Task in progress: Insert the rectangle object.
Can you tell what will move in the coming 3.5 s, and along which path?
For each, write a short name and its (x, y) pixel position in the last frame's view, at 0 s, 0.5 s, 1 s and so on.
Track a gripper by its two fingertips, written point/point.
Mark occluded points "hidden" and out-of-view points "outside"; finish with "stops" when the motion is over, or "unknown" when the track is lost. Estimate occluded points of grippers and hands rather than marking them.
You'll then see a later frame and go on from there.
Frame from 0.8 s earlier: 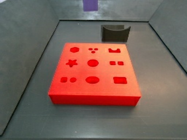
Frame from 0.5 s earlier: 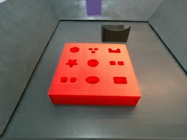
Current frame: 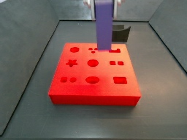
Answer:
purple rectangular block: (104, 25) (108, 51) (117, 57) (132, 59) (129, 62) (126, 65) (125, 65) (123, 71)
robot gripper: (94, 20)/(115, 20) (99, 47)/(119, 46) (108, 53)/(128, 53) (123, 55)/(143, 54) (121, 58)/(140, 58) (119, 62)/(137, 61) (118, 63)/(136, 62) (116, 69)/(133, 68)

